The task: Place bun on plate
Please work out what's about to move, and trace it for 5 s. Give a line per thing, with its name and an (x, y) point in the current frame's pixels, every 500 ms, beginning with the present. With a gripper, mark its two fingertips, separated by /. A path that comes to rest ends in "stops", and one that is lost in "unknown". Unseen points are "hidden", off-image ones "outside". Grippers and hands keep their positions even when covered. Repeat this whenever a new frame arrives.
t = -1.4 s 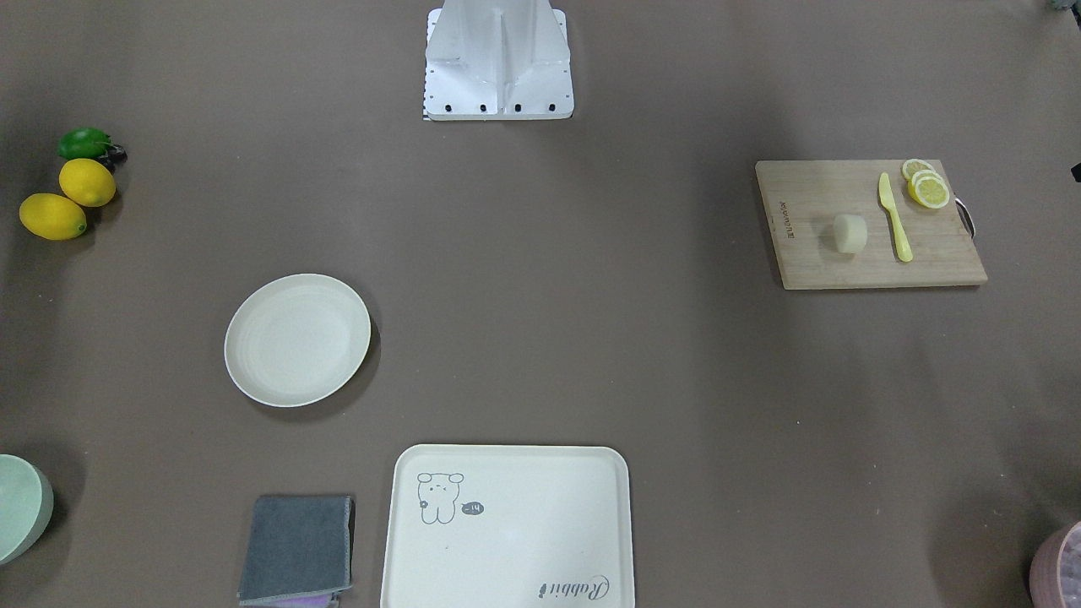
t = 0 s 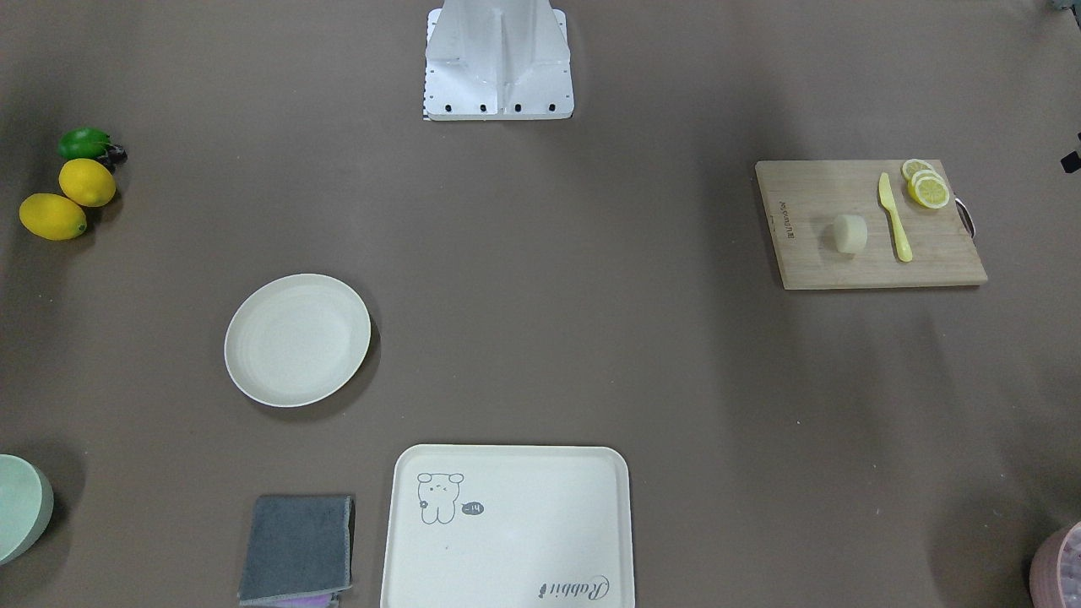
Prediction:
round white plate: (297, 339) (297, 339) (297, 339) (297, 339) (297, 339) (297, 339) (297, 339) (297, 339) (297, 339) (298, 335) (321, 326)
robot's left gripper: outside/(1066, 167) outside/(1064, 164) outside/(1065, 162) outside/(1079, 154) outside outside outside/(1063, 147) (1060, 185)/(1008, 178) (1054, 187)/(1002, 181) stops
robot's right gripper: outside outside outside outside outside outside (110, 276)/(41, 288) (203, 288)/(148, 297) (237, 321)/(191, 328) (242, 337)/(212, 341) (239, 336)/(236, 337)

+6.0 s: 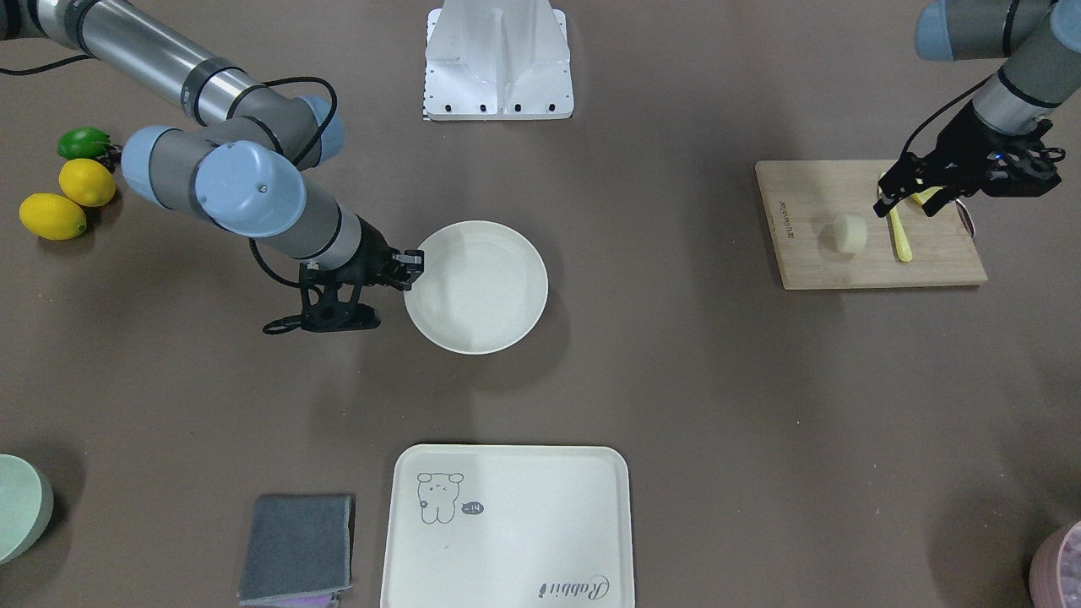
round white plate: (476, 287) (486, 279) (496, 271) stops
pale steamed bun: (850, 233) (851, 233) (852, 233) (843, 235) (773, 249) (702, 263) (613, 262) (541, 258) (512, 265) (503, 268) (502, 270)
robot's left gripper: (926, 214)/(880, 215) (891, 230)/(848, 230) (872, 232)/(837, 231) (863, 233)/(836, 232) (827, 243)/(817, 242) (730, 267)/(719, 265) (601, 258)/(589, 257) (519, 263)/(507, 262) (513, 267)/(493, 267) (540, 264)/(488, 263) (709, 277)/(650, 278)
robot's right gripper: (408, 286)/(406, 286) (438, 266)/(436, 266) (441, 263)/(439, 264) (441, 264)/(438, 265) (415, 279)/(365, 285) (282, 315)/(221, 318) (146, 326)/(82, 336) (100, 321)/(35, 334) (98, 322)/(32, 335) (96, 322)/(30, 335) (53, 330)/outside

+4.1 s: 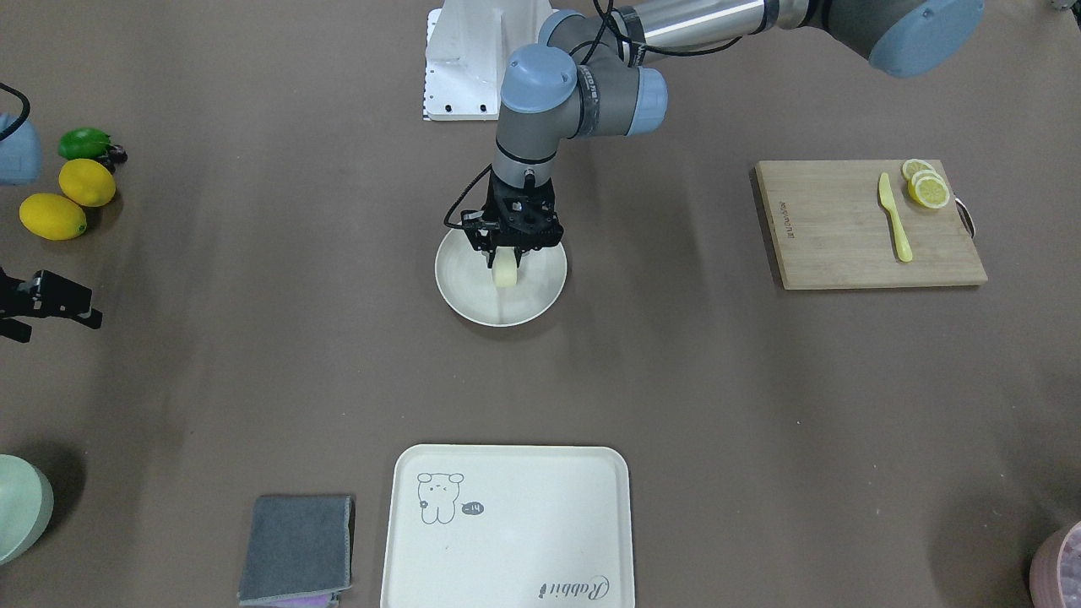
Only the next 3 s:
robot's left gripper: (516, 267)/(492, 267) (560, 264)/(503, 262) (793, 282)/(733, 283) (1053, 260)/(988, 256) outside/(1038, 230) outside/(1026, 226) outside/(1040, 222)
robot's right gripper: (98, 322)/(32, 335) (92, 322)/(25, 336) (24, 333)/outside outside outside outside outside

